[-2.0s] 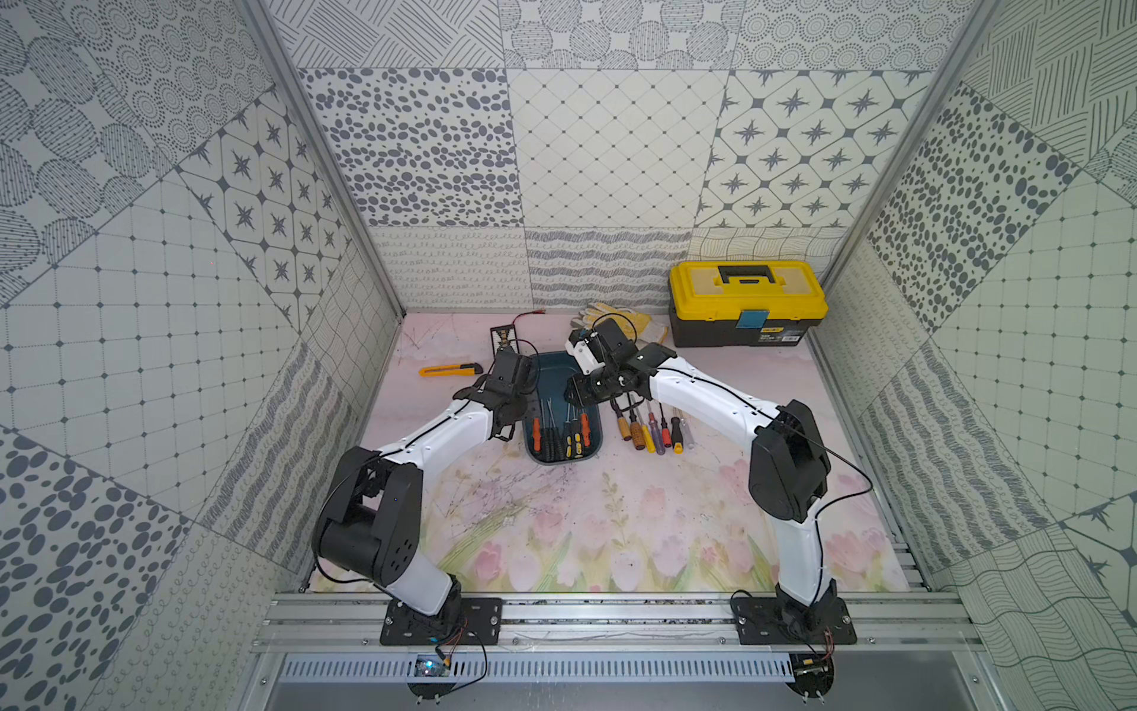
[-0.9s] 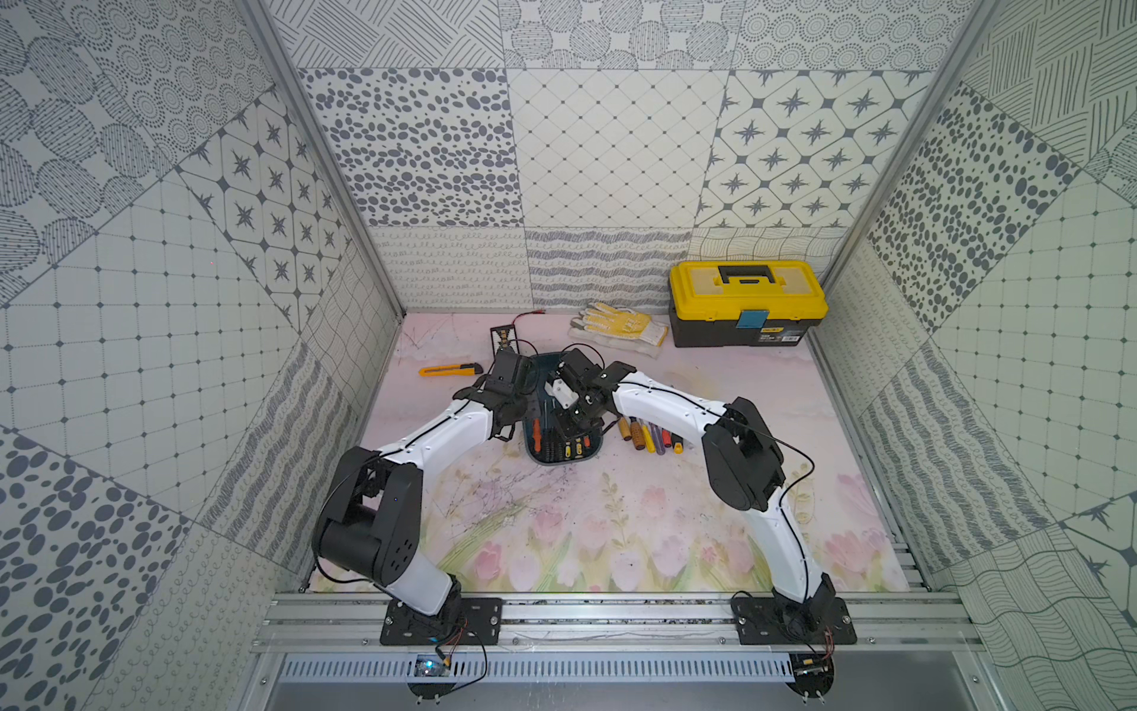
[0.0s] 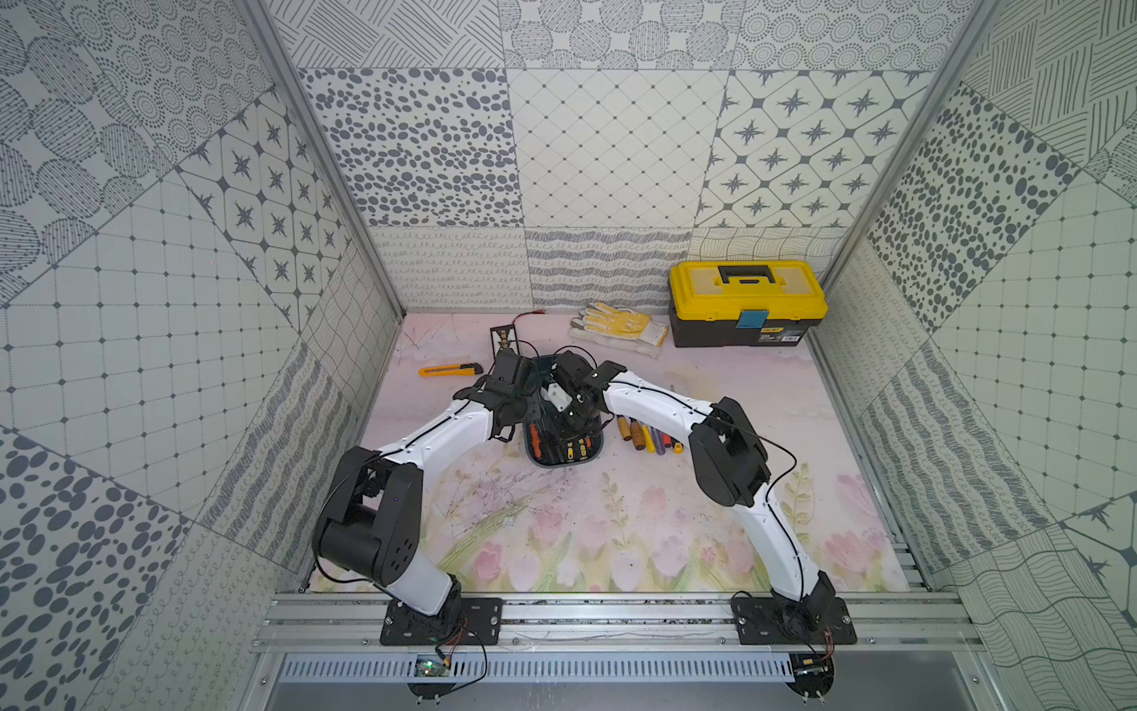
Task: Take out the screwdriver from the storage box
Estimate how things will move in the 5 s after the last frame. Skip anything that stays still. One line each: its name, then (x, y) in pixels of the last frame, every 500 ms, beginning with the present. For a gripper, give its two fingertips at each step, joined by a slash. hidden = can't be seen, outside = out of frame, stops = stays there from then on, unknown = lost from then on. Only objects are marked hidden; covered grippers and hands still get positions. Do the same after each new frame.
black screwdriver: (554, 434) (554, 434) (554, 434) (554, 434) (554, 434) (554, 434) (554, 434) (555, 431) (558, 418) (562, 404) (583, 398)
robot's right gripper: (555, 443)/(558, 442) (555, 436)/(559, 435) (564, 412)/(564, 412) (577, 393)/(577, 393) (553, 427)/(560, 425) (553, 437)/(562, 435) (549, 437)/(559, 434) (555, 437)/(559, 436) (557, 429)/(561, 429) (553, 403)/(556, 403) (594, 380)/(597, 380)

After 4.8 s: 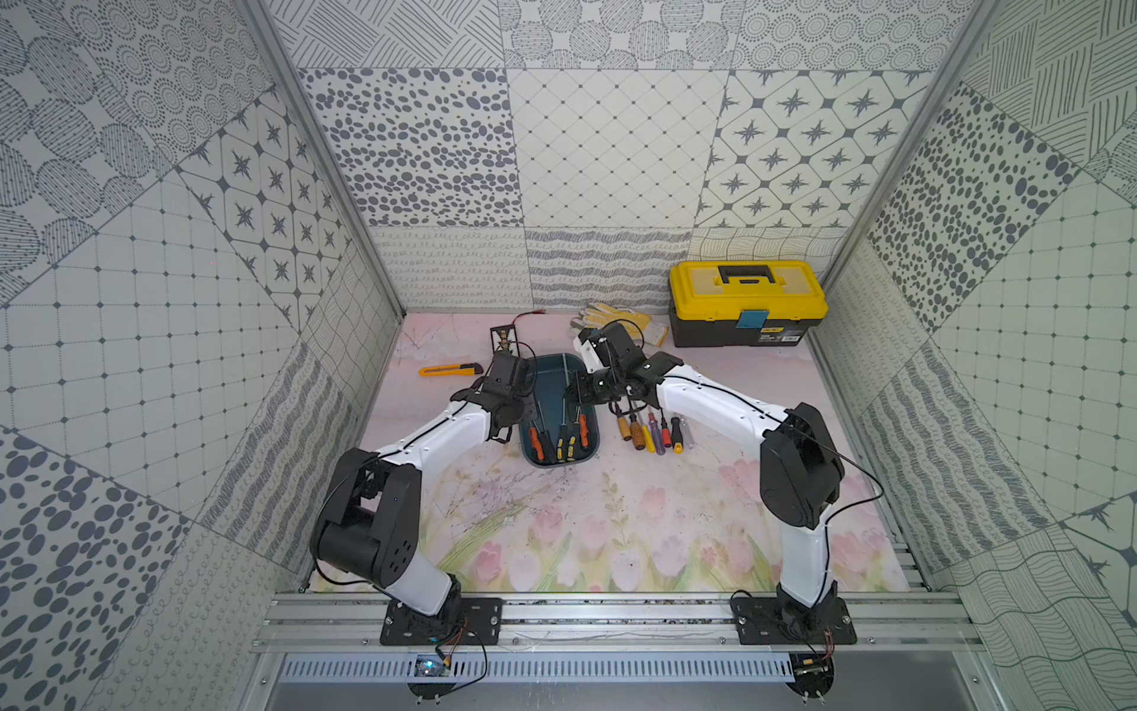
black screwdriver: (568, 395) (604, 403) (608, 412) stops
robot's right gripper: (569, 392)/(573, 392) (603, 406)/(607, 406) (605, 413)/(609, 412) (609, 416)/(615, 415) (608, 414)/(617, 412) (589, 384)/(602, 383) (565, 418)/(582, 415) (558, 436)/(575, 434) (557, 451)/(572, 449) (559, 452)/(569, 449) (549, 428)/(559, 426)

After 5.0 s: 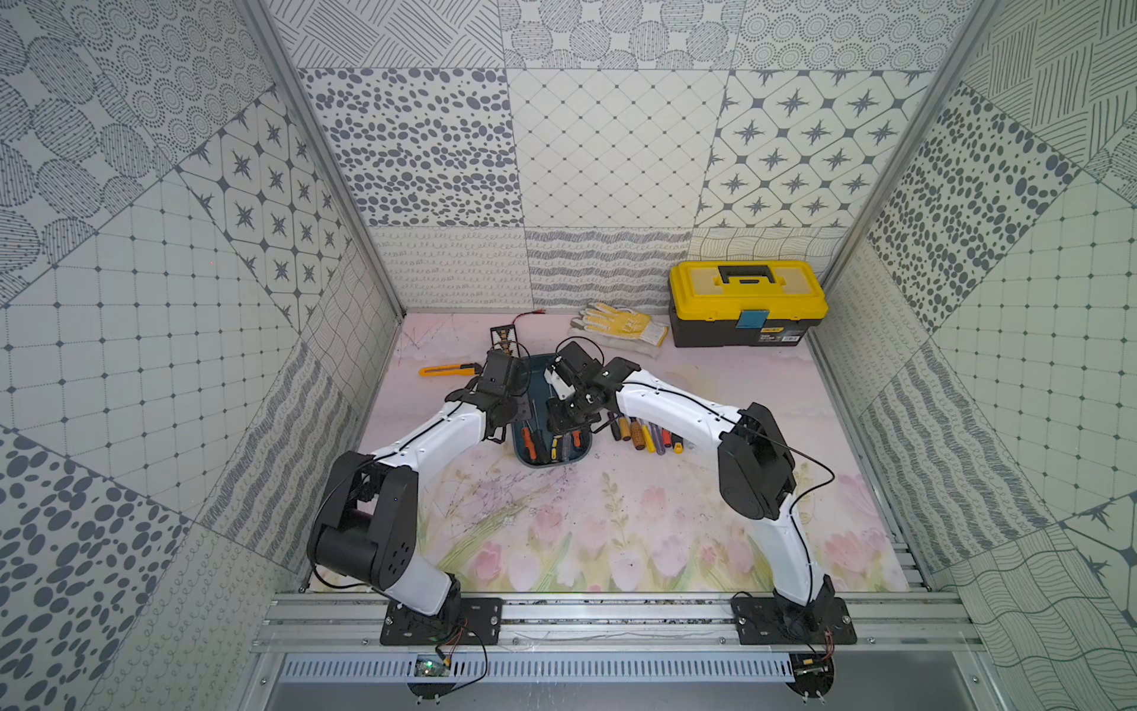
short black and yellow screwdriver: (561, 421) (579, 391) (595, 403) (599, 416) stops
robot's right gripper: (549, 428)/(559, 426) (571, 397)/(581, 394) (593, 411)/(603, 408) (598, 425)/(608, 422) (599, 429)/(608, 425) (598, 430)/(608, 426) (596, 431)/(609, 426) (592, 420)/(607, 415) (568, 390)/(583, 387) (544, 430)/(559, 427) (544, 436)/(558, 434)

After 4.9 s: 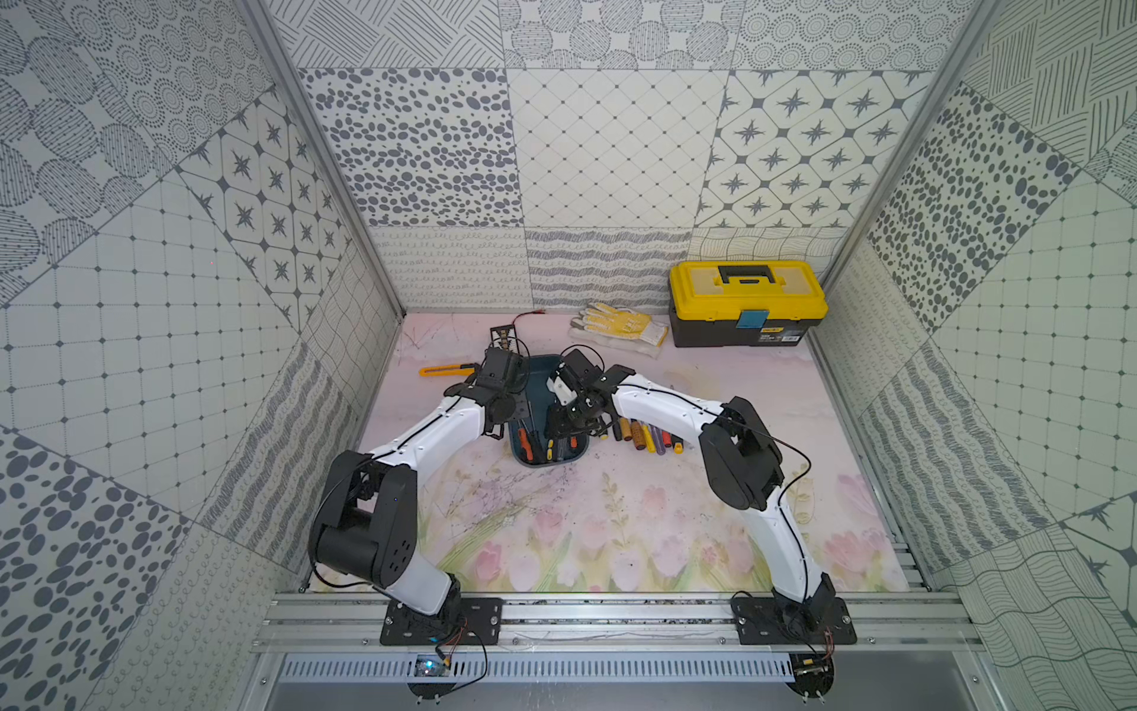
teal storage box: (547, 411) (547, 411) (547, 411) (546, 411) (539, 411) (527, 412) stops
long black and yellow screwdriver: (551, 435) (549, 435) (550, 435) (550, 419) (573, 394) (582, 402) (583, 408) (585, 409) stops
orange screwdriver: (570, 425) (570, 425) (570, 425) (569, 425) (560, 425) (546, 425) stops
robot's left gripper: (507, 405)/(510, 404) (507, 405)/(510, 405) (506, 406)/(509, 405) (505, 406)/(508, 405) (496, 407)/(500, 406) (480, 408)/(483, 407) stops
robot's right gripper: (546, 436)/(560, 434) (541, 439)/(552, 437) (545, 439)/(551, 437) (541, 418)/(547, 417) (569, 394)/(575, 393) (580, 402)/(586, 400) (580, 412)/(586, 410) (586, 412)/(592, 411) (590, 413)/(596, 411) stops

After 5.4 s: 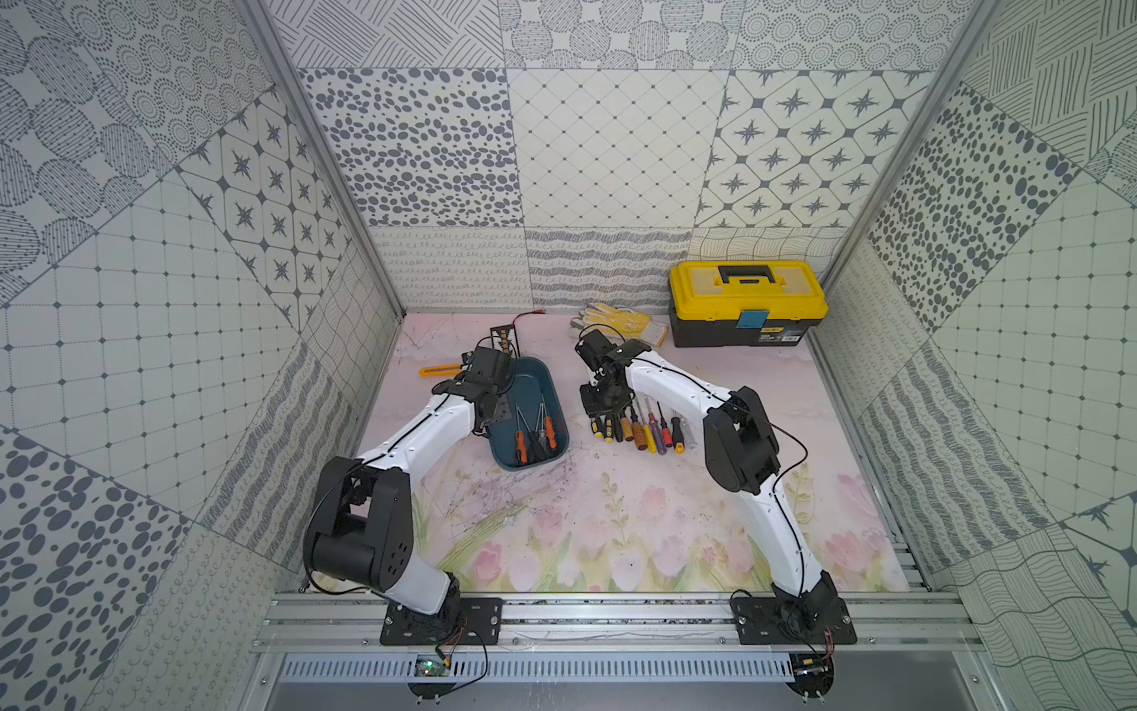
orange and black screwdriver: (522, 437) (530, 436) (536, 433) (538, 432) (538, 432) (538, 433) (540, 434) (539, 411) (570, 390) (581, 388) (584, 387)
robot's right gripper: (590, 413)/(604, 410) (570, 387)/(587, 384) (540, 411)/(555, 408) (536, 431)/(550, 429) (533, 442)/(545, 442) (536, 441)/(544, 441) (534, 443)/(541, 442) (533, 417)/(539, 416) (565, 391)/(570, 391) (583, 405)/(583, 405) (584, 404)/(585, 404)

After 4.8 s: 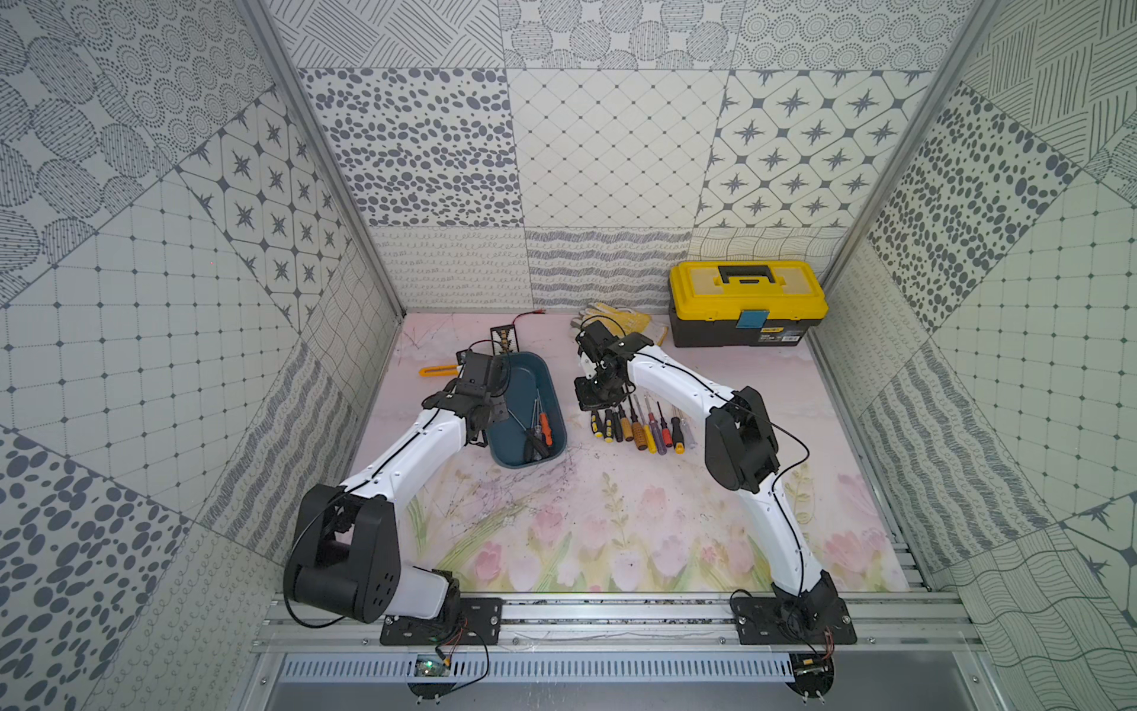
teal storage box: (524, 409) (522, 411) (506, 400) (487, 412) (480, 421) (482, 423) (491, 423) (505, 420) (522, 416) stops
orange and black screwdriver: (585, 389) (583, 384) (547, 412) (547, 412) (551, 411) (564, 410) (581, 412) stops
orange screwdriver: (544, 421) (542, 423) (526, 412) (506, 423) (499, 431) (501, 432) (510, 433) (525, 429) (545, 427) (556, 427) hidden
robot's left gripper: (480, 406)/(483, 405) (477, 407)/(480, 406) (459, 399)/(462, 398) (438, 413)/(442, 412) (428, 422)/(432, 421) (432, 425)/(435, 424) (441, 426)/(444, 424) (455, 420)/(458, 418) (479, 415)/(483, 414) (491, 411)/(494, 410) (491, 411)/(494, 410)
robot's right gripper: (585, 409)/(585, 409) (584, 401)/(584, 401) (561, 399)/(576, 395) (542, 419)/(559, 413) (546, 419)/(559, 414) (564, 420)/(572, 416) (584, 420)/(593, 418) (580, 419)/(595, 416) (560, 395)/(577, 389) (533, 431)/(546, 420) (540, 449)/(551, 438)

